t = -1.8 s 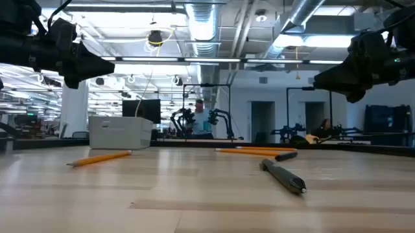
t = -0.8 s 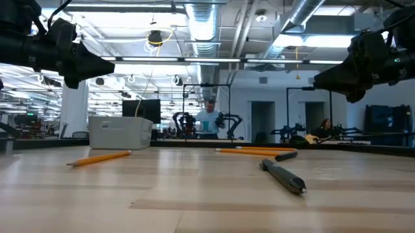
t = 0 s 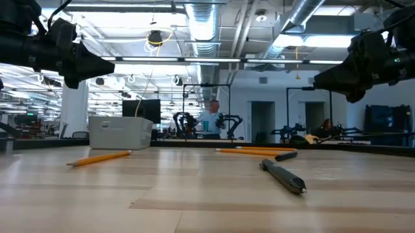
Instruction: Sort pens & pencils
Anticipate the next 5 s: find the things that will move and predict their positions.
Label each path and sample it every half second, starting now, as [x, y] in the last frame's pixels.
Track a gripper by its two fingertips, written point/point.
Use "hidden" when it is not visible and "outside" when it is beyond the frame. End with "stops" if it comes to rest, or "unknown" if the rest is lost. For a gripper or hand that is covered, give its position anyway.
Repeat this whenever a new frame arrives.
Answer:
robot's right gripper: [314, 80]/[313, 86] [314, 80]/[313, 86] [314, 80]/[313, 86] [314, 80]/[313, 86] [314, 80]/[313, 86] [313, 56]/[312, 68] [305, 16]/[304, 27] [270, 14]/[273, 21] [258, 36]/[262, 41] [265, 41]/[269, 47] [327, 46]/[325, 55]

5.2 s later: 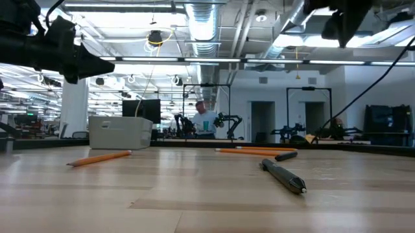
white plastic bin: hidden hidden hidden hidden hidden hidden [403, 118] [351, 95] [265, 95] [219, 114] [196, 119]
robot's left gripper: [113, 70]/[114, 68] [113, 71]/[114, 70] [113, 72]/[114, 70] [113, 74]/[114, 72] [114, 78]/[115, 77] stops
robot's right gripper: [350, 36]/[344, 47] [405, 26]/[386, 41] outside outside outside outside [409, 124]/[404, 125] [313, 92]/[311, 93] [247, 79]/[247, 78] [200, 90]/[200, 89] [188, 103]/[188, 102]

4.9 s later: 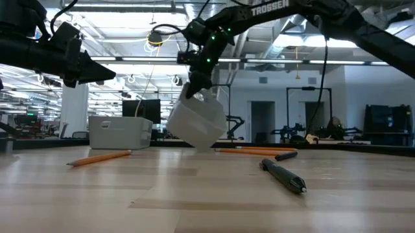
white plastic bin: [196, 118] [194, 120] [191, 122] [189, 124] [189, 124] [186, 132] stops
robot's left gripper: [113, 78]/[115, 77] [113, 79]/[114, 77] [113, 79]/[114, 77] [113, 79]/[114, 77] [113, 79]/[114, 77] [113, 79]/[114, 77] [112, 79]/[113, 78] [106, 78]/[108, 76] [105, 84]/[107, 81] [102, 90]/[104, 88] [101, 93]/[103, 90]
robot's right gripper: [188, 97]/[188, 97] [187, 111]/[187, 110] [183, 108]/[183, 107] [182, 107]/[182, 106] [182, 107]/[182, 106] [181, 108]/[182, 106] [187, 100]/[188, 97] [209, 67]/[211, 68] [257, 39]/[259, 42] [268, 18]/[271, 23] [300, 73]/[306, 75]

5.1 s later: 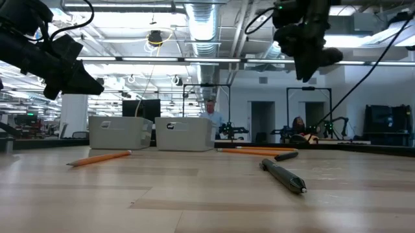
robot's right gripper: [300, 79]/[306, 82] [294, 85]/[307, 93] [282, 97]/[294, 105] [275, 124]/[284, 126] [272, 124]/[276, 124] [269, 138]/[270, 137] [269, 142]/[270, 141] [276, 143]/[276, 142] [273, 143]/[274, 142] [275, 146]/[276, 144] [275, 151]/[275, 149]

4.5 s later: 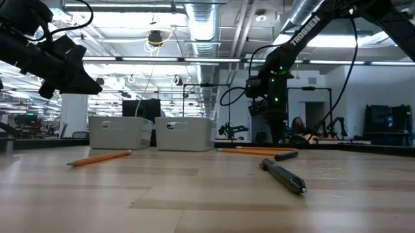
robot's right gripper: [275, 145]/[276, 144] [274, 149]/[275, 148] [276, 152]/[277, 151] [276, 152]/[277, 152] [276, 151]/[276, 151] [274, 142]/[275, 142] [266, 129]/[266, 130] [264, 129]/[265, 130] [263, 129]/[264, 130] [261, 129]/[263, 130] [258, 128]/[262, 130]

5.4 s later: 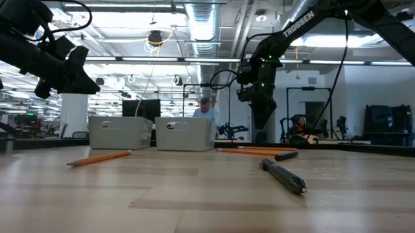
orange pencil: [268, 148] [268, 148] [268, 148] [268, 148] [268, 148] [270, 145] [265, 134] [245, 115] [212, 96] [188, 82] [191, 94]
robot's right gripper: [257, 128]/[260, 129] [268, 140]/[270, 141] [278, 151]/[279, 150] [280, 153]/[281, 152] [281, 153]/[281, 153] [281, 146]/[281, 146] [278, 136]/[279, 136] [255, 114]/[256, 115] [220, 98]/[221, 100] [187, 82]/[190, 84] [194, 96]/[197, 97]

